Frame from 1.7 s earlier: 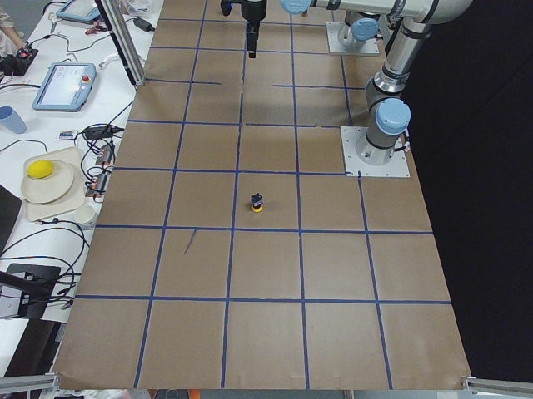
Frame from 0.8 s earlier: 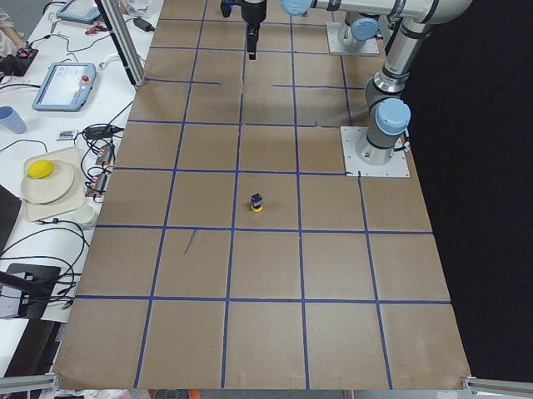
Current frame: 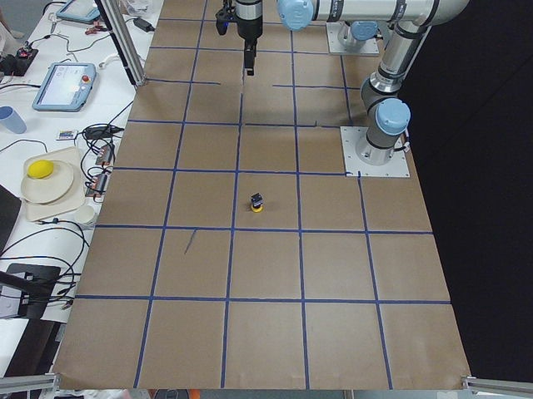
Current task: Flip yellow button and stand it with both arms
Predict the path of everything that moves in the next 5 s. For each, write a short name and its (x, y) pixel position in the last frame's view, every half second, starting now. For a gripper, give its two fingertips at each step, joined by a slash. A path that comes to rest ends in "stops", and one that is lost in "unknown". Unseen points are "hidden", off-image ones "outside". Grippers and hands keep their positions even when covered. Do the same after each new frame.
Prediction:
yellow push button with black body: (257, 202) (257, 202) (257, 202) (257, 202) (257, 202) (257, 202) (256, 200) (256, 196) (255, 192) (255, 190) hidden
robot's left gripper: (251, 72)/(254, 55) (252, 119)/(254, 100) (251, 164)/(257, 142) (239, 192)/(254, 174) (243, 197)/(263, 183) (248, 204)/(269, 192) (250, 204)/(269, 193) (252, 203)/(262, 197) (250, 192)/(259, 187) (258, 137)/(265, 130) (268, 65)/(273, 56)

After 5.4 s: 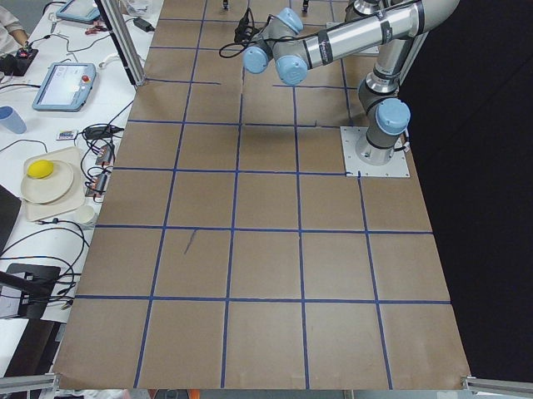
robot's left gripper: (267, 30)/(270, 20) (263, 10)/outside (264, 4)/outside (263, 3)/outside (261, 1)/outside (261, 0)/outside outside outside (261, 2)/outside (259, 9)/outside (261, 25)/(267, 1)

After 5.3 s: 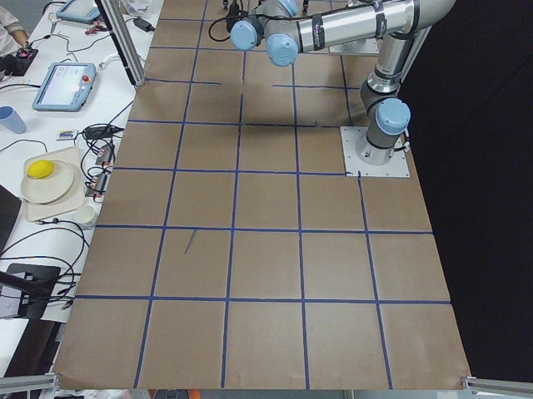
robot's left gripper: (261, 31)/(267, 6) (261, 54)/(264, 29) (255, 68)/(258, 46) (247, 59)/(251, 41) stops
robot's right gripper: outside outside outside outside outside (260, 0)/outside (260, 2)/outside (265, 3)/outside outside outside outside

